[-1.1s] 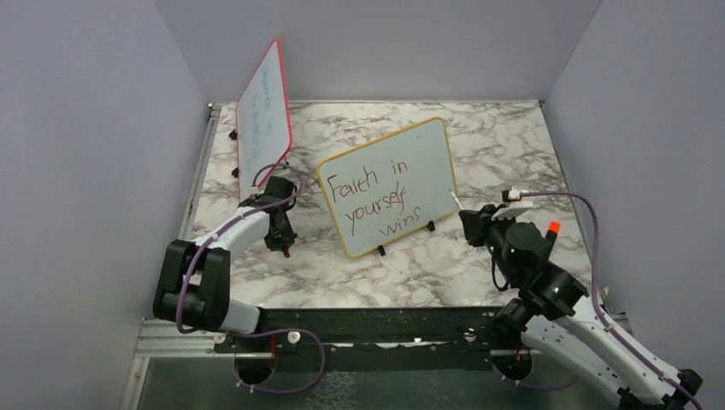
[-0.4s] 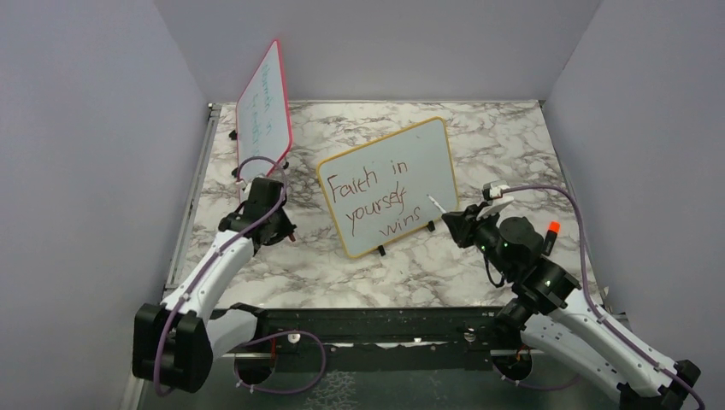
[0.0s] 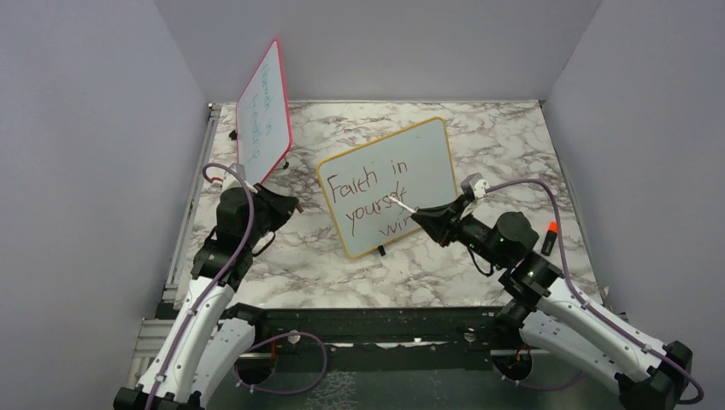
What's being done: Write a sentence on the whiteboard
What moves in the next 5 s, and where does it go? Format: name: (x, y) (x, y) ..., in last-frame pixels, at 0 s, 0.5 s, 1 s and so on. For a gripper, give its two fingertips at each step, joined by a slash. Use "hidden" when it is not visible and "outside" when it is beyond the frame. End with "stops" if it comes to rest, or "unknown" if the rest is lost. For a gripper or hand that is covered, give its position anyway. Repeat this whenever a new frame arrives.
white marker pen: (409, 210) (368, 222) (357, 210) (353, 201) stops
red marker cap: (298, 207) (306, 180) (316, 179) (323, 180) stops
robot's left gripper: (296, 199)/(297, 198) (304, 171)/(304, 170) (314, 169)/(315, 169) (319, 170)/(319, 170) stops
robot's right gripper: (414, 212)/(416, 210) (373, 228)/(374, 225) (361, 213)/(363, 210) (359, 207)/(361, 205) stops

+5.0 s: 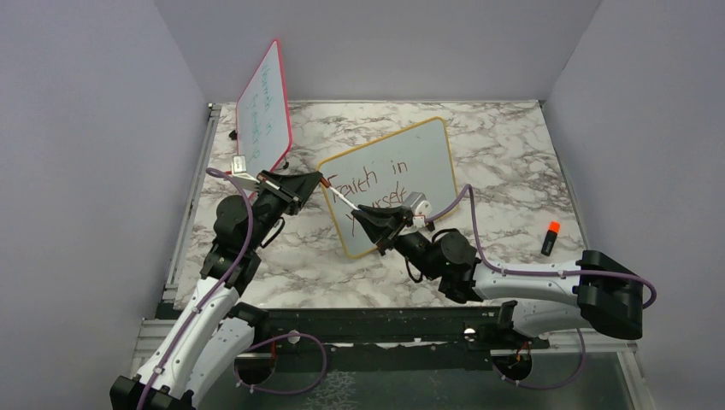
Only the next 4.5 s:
white marker pen: (348, 202) (348, 203) (346, 198) (348, 199) (375, 192) (412, 177) hidden hidden (460, 241) (459, 241)
red marker cap: (325, 182) (328, 183) (332, 180) (334, 181) (362, 174) (404, 157) hidden hidden (467, 222) (466, 222)
robot's left gripper: (320, 173)/(320, 172) (325, 176)/(326, 175) (329, 173)/(329, 173) (332, 173)/(332, 173) (324, 192)/(329, 188) (283, 202)/(310, 194) (264, 205)/(297, 199) (253, 207)/(287, 198) (252, 203)/(287, 197) (207, 202)/(244, 198)
robot's right gripper: (354, 209)/(356, 207) (353, 207)/(355, 205) (350, 200)/(352, 198) (351, 198)/(353, 196) (376, 191)/(378, 190) (451, 178)/(454, 179) (477, 220)/(480, 221) (469, 233)/(479, 241) (482, 204)/(510, 224) (535, 193)/(568, 206)

